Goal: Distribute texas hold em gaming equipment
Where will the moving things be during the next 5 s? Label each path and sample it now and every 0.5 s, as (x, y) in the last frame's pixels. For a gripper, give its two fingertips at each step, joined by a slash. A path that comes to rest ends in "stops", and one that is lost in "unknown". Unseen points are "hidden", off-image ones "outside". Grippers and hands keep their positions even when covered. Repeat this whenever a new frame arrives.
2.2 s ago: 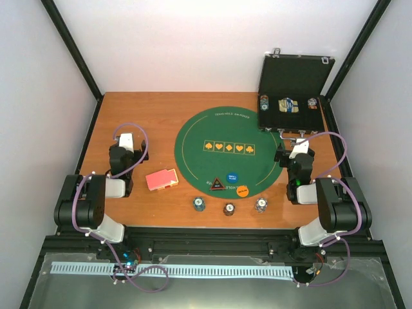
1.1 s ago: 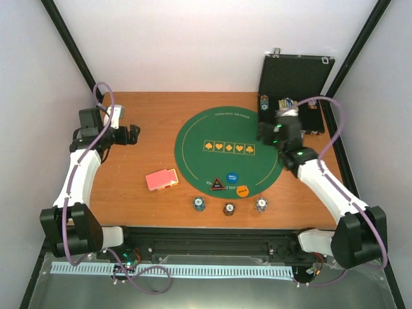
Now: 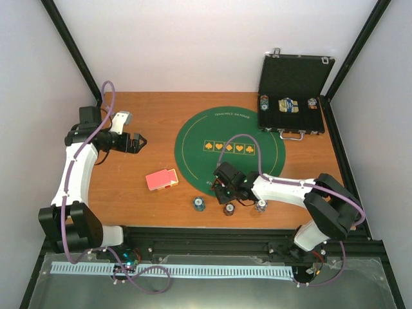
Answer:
black and red triangular marker: (218, 185) (218, 185) hidden hidden (185, 154) stops
blue small blind button: hidden hidden hidden (232, 178) (232, 178) (232, 178) hidden hidden hidden hidden (222, 160)
robot's left gripper: (126, 138)/(146, 142) (131, 139)/(149, 143) (133, 138)/(150, 143) (135, 144)/(152, 147) stops
robot's right gripper: (216, 195)/(228, 190) (217, 192)/(228, 187) (213, 187)/(221, 183) (196, 170)/(202, 167) (184, 159)/(192, 155) (198, 162)/(213, 157) (220, 185)/(239, 181) (221, 186)/(237, 182) (225, 182)/(237, 180) (224, 169)/(233, 168) (220, 151)/(229, 150)

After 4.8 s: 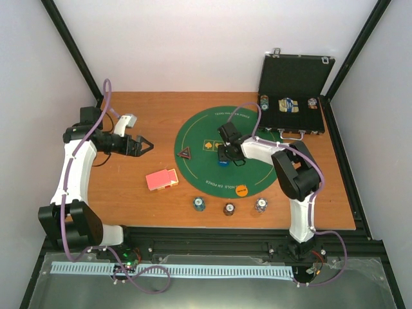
blue small blind button: (223, 162) (219, 156) hidden hidden hidden (223, 145) (223, 145) hidden hidden hidden (226, 129)
robot's right gripper: (221, 156)/(230, 155) (220, 152)/(233, 150) (211, 162)/(224, 159) (214, 158)/(225, 156) (219, 147)/(228, 147) (230, 134)/(242, 133) (216, 149)/(229, 147) (219, 148)/(228, 147) (222, 136)/(230, 135) (224, 137)/(237, 136) (226, 171)/(242, 169)

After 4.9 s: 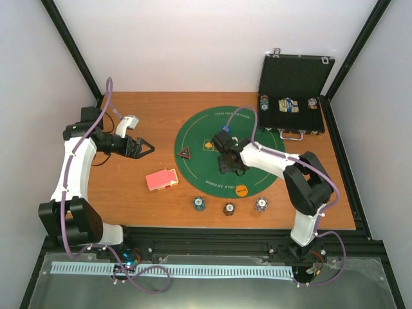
orange big blind button: (242, 191) (242, 191) (242, 191) hidden (254, 188) (254, 188) hidden hidden hidden hidden hidden
robot's right gripper: (225, 167)/(240, 164) (233, 185)/(249, 182) (230, 188)/(245, 186) (235, 191)/(249, 188) (248, 184)/(261, 183) (229, 176)/(247, 172) (193, 202)/(213, 189) (191, 210)/(208, 197) (192, 210)/(205, 200) (192, 206)/(199, 201) (193, 205)/(200, 200)

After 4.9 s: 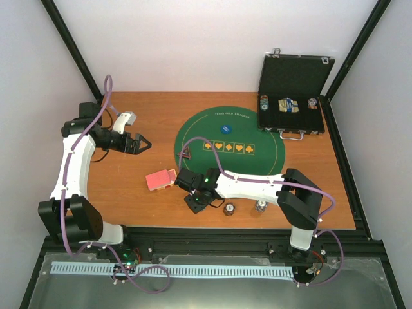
robot's right gripper: (193, 206)/(200, 200) (190, 201)/(198, 196) (191, 172)/(199, 168) (188, 174)/(195, 169) (187, 169)/(195, 165) (185, 167)/(197, 161) (187, 172)/(204, 161) (187, 206)/(205, 191) (189, 208)/(204, 196) (194, 205)/(204, 198) (193, 207)/(204, 198)

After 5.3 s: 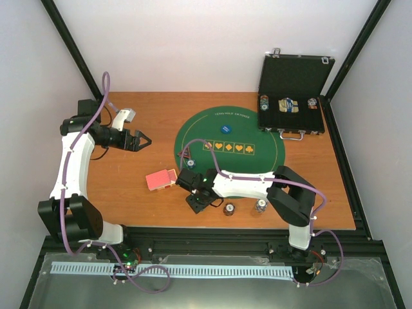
robot's right gripper: (194, 206)/(204, 199) (195, 205)/(203, 200) (188, 192)/(196, 186) (207, 139)/(215, 136) (214, 136)/(222, 134) (214, 132)/(222, 130) (213, 132)/(222, 130) (211, 132)/(222, 130) (220, 126)/(228, 125) (225, 139)/(229, 139) (224, 130)/(228, 130)

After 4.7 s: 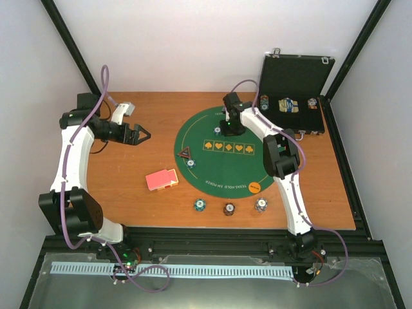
robot's right gripper: (225, 135)/(228, 135) (224, 126)/(228, 125) (226, 129)/(236, 128) (215, 168)/(232, 163) (197, 200)/(213, 191) (193, 206)/(208, 197) (194, 208)/(204, 201) (193, 208)/(203, 201) (195, 206)/(202, 202) (194, 197)/(202, 192) (232, 181)/(241, 179)

